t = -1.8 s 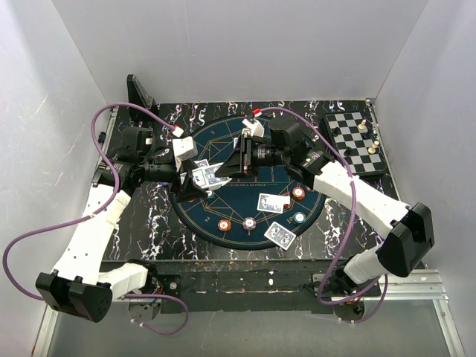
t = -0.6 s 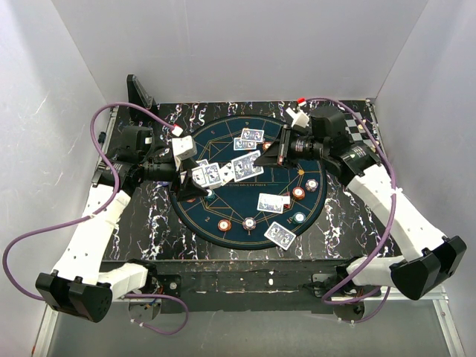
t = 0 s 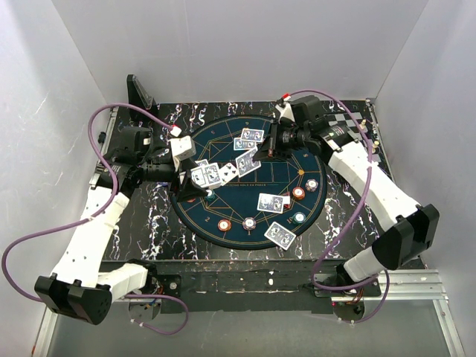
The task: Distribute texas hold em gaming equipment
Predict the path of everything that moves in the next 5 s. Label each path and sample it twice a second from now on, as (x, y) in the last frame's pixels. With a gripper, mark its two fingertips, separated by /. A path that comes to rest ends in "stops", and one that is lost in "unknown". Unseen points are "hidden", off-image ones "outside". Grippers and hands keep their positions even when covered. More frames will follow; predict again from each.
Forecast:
red-suit playing card: (248, 162) (248, 151) hidden hidden (234, 182) stops
right gripper: (253, 156)/(254, 158) (246, 147)/(249, 147) (220, 168)/(223, 169) (215, 176)/(218, 178) (221, 181)/(224, 182) (226, 179)/(230, 180) (231, 177)/(235, 178) (232, 181)/(238, 182) (239, 184)/(247, 185) (254, 184)/(263, 185) (264, 196)/(274, 196)

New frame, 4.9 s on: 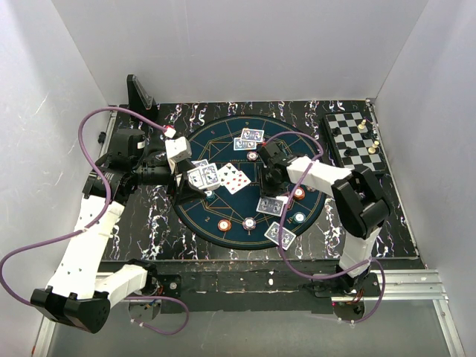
black-suit playing card: (205, 177) (206, 178) (207, 179) (207, 179) (209, 179) (214, 177) (219, 175) (231, 169) (251, 153) (261, 155) hidden
right gripper: (263, 196)/(273, 196) (269, 199)/(279, 199) (250, 178)/(256, 182) (219, 173)/(221, 178) (208, 180)/(209, 185) (215, 177)/(216, 181) (223, 175)/(225, 177) (237, 169)/(238, 171) (257, 154)/(258, 156) (262, 152)/(265, 153) (244, 158)/(247, 159)

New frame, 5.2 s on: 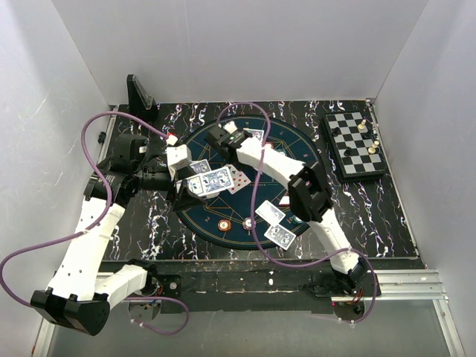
blue-backed playing card: (217, 180) (217, 180) (217, 179) (217, 179) (220, 177) (221, 178) (221, 177) (222, 176) (230, 173) (244, 165) (255, 167)
right gripper: (229, 161)/(232, 163) (227, 174)/(230, 175) (225, 178)/(228, 180) (231, 178)/(236, 179) (237, 162)/(244, 167) (231, 167)/(234, 173) (221, 174)/(224, 179) (223, 177)/(225, 179) (235, 173)/(237, 175) (250, 164)/(252, 166) (260, 165)/(261, 167)

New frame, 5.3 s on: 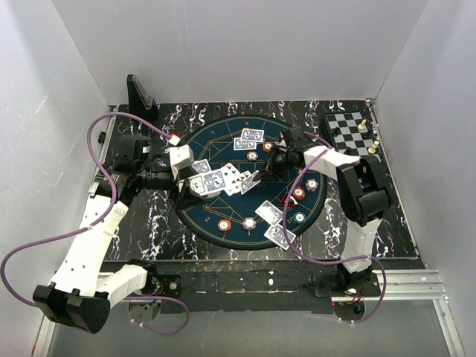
blue-backed playing card: (211, 181) (211, 181) (211, 181) (211, 181) (213, 180) (215, 178) (221, 175) (238, 172) (251, 171) (247, 179) (245, 183)
right gripper: (254, 178)/(255, 180) (255, 183)/(257, 185) (255, 176)/(271, 184) (234, 167)/(245, 175) (221, 168)/(228, 174) (216, 176)/(218, 179) (223, 176)/(224, 178) (241, 171)/(242, 173) (254, 170)/(256, 172) (249, 176)/(256, 180) (235, 160)/(247, 165)

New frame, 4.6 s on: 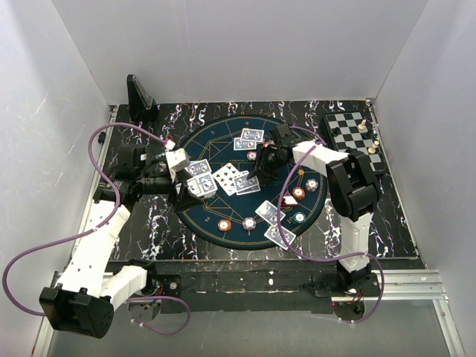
blue-backed card deck in box: (201, 186) (200, 191) (200, 193) (200, 195) (198, 203) (196, 211) (194, 216) (194, 218) (193, 218) (193, 218) (191, 224)
left gripper: (193, 176)/(203, 202) (195, 180)/(203, 206) (196, 182)/(203, 208) (195, 184)/(202, 210) (195, 192)/(199, 218) (194, 200)/(196, 226) (193, 205)/(194, 230) (193, 206)/(192, 231) (193, 207)/(192, 231) (193, 207)/(191, 231) (190, 213)/(190, 235)
right gripper: (248, 177)/(257, 181) (230, 154)/(243, 159) (223, 167)/(238, 170) (224, 190)/(239, 191) (242, 190)/(254, 192) (259, 190)/(269, 194) (257, 195)/(269, 201) (241, 202)/(257, 211) (221, 209)/(240, 221) (201, 216)/(222, 230) (215, 214)/(234, 229)

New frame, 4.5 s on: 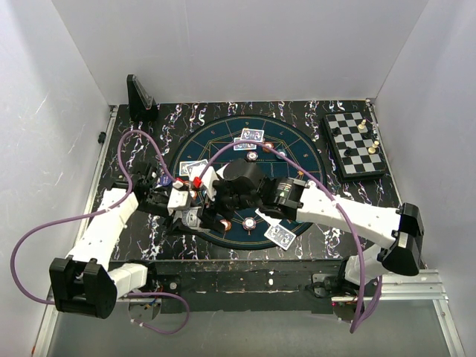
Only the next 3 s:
blue-backed card deck in box: (193, 218) (191, 224) (190, 231) (189, 236) stops
left gripper: (193, 207)/(191, 231) (190, 213)/(190, 235) (187, 219)/(190, 239) (186, 219)/(189, 237) (189, 191)/(192, 211) (167, 163)/(169, 189) (154, 155)/(156, 183)
right gripper: (200, 216)/(221, 231) (216, 214)/(234, 228) (232, 211)/(248, 226) (249, 205)/(262, 221) (270, 184)/(282, 199) (317, 186)/(325, 198) (337, 190)/(348, 200)

